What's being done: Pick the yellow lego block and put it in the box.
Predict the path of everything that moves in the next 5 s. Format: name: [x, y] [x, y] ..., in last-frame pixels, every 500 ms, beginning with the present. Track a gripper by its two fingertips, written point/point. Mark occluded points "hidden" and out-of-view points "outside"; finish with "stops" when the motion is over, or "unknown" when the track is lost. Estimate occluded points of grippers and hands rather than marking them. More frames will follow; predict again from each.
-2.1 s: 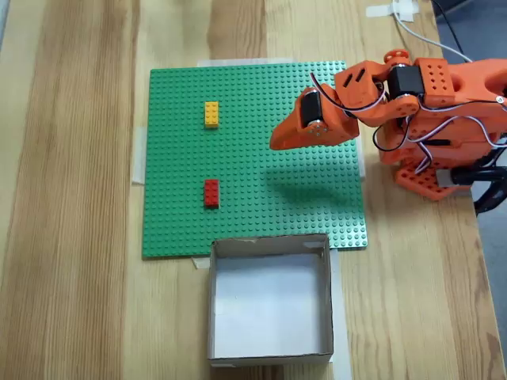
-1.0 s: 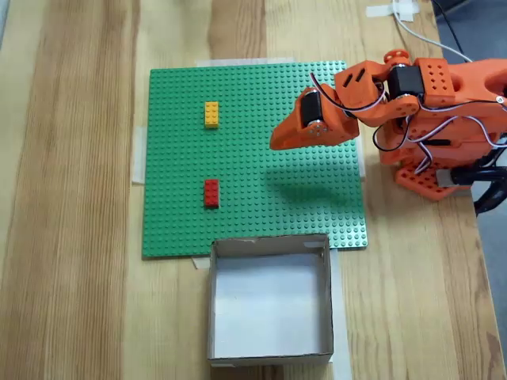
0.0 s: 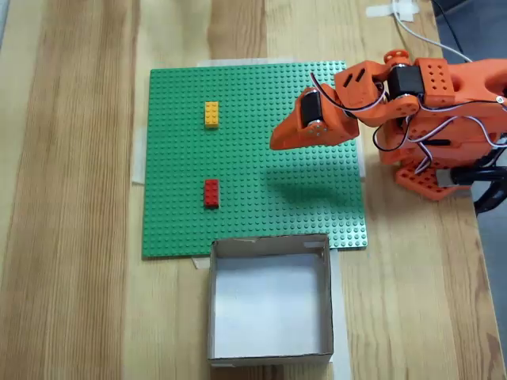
gripper: [276, 152]/[276, 152] [276, 152]/[276, 152] [276, 152]/[276, 152] [276, 152]/[276, 152] [276, 152]/[276, 152] [280, 147]/[280, 147] [273, 119]/[273, 119] [260, 93]/[260, 93] [251, 84]/[249, 83] [246, 77]/[242, 76] [232, 70]/[229, 68]

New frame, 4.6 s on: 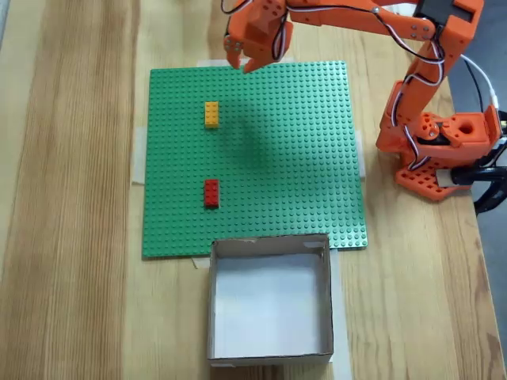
gripper: [243, 76]/[239, 75] [233, 70]/[229, 68] [224, 83]/[218, 81] [224, 102]/[209, 97] [225, 114]/[209, 110] [226, 123]/[209, 120] [224, 125]/[208, 122] [224, 125]/[208, 123] [224, 125]/[209, 123] [223, 124]/[211, 122] [221, 119]/[211, 117]

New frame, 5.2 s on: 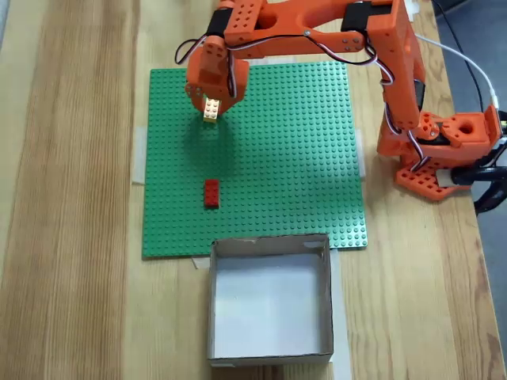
yellow lego block: [212, 109] [215, 100] [216, 92] [220, 99] [229, 118] [239, 159] [250, 204] [260, 246] [282, 282] [278, 291] [276, 296]
gripper: [223, 120]/[213, 118] [223, 110]/[213, 108] [222, 101]/[211, 98] [225, 108]/[214, 105] [232, 128]/[221, 126] [247, 164]/[236, 164] [263, 212]/[251, 214] [263, 245]/[251, 249] [286, 277]/[275, 283] [283, 285]/[273, 291] [283, 287]/[272, 294]

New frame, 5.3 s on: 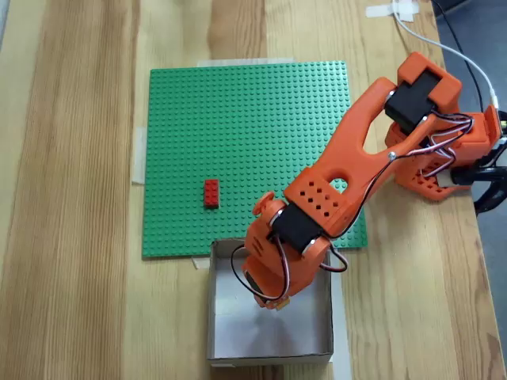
yellow lego block: [275, 299] [266, 303] [266, 309] stops
gripper: [283, 291]/[273, 297] [277, 295]/[267, 301] [276, 296]/[257, 306] [272, 286]/[254, 296] [261, 244]/[245, 249] [260, 195]/[248, 196] [262, 159]/[255, 158] [269, 139]/[265, 137] [277, 135]/[274, 134] [291, 135]/[291, 135] [291, 139]/[291, 139]

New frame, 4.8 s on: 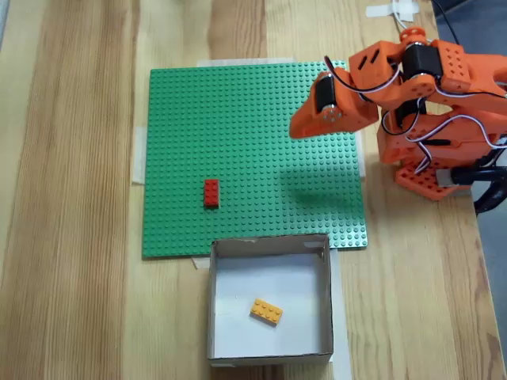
gripper: [291, 136]/[291, 136] [291, 145]/[291, 145] [291, 151]/[291, 151] stops

